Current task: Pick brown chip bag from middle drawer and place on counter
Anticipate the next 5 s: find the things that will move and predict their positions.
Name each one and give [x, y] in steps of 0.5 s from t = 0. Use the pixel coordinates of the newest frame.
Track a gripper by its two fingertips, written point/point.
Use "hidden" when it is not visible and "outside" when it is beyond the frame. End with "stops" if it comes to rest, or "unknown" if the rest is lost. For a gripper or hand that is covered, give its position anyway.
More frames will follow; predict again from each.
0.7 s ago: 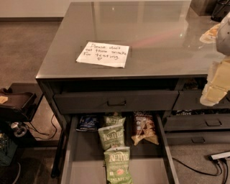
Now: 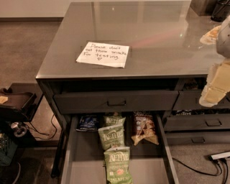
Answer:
robot gripper with yellow fingers: [201, 41]/[204, 104] [188, 61]/[189, 121] [176, 78]/[174, 134] [164, 95]/[159, 145] [155, 109]/[149, 153] [156, 110]/[150, 154] [156, 112]/[151, 153] [155, 114]/[150, 153] [151, 118]/[147, 155] [151, 118]/[148, 155] [151, 118]/[149, 154]

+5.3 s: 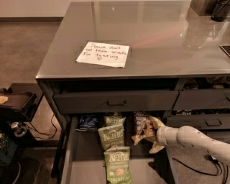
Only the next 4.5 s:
brown chip bag: [144, 128] [144, 128] [144, 127] [144, 127] [143, 126] [143, 126] [143, 127] [143, 131] [145, 137] [146, 143]
robot gripper with yellow fingers: [150, 117]/[150, 152] [147, 123]/[148, 145] [146, 126]/[146, 142] [144, 128]/[145, 140] [143, 129]/[143, 137] [142, 129]/[143, 134] [143, 129]/[143, 134] [146, 131]/[146, 135] [150, 133]/[150, 138] [155, 135]/[155, 141]

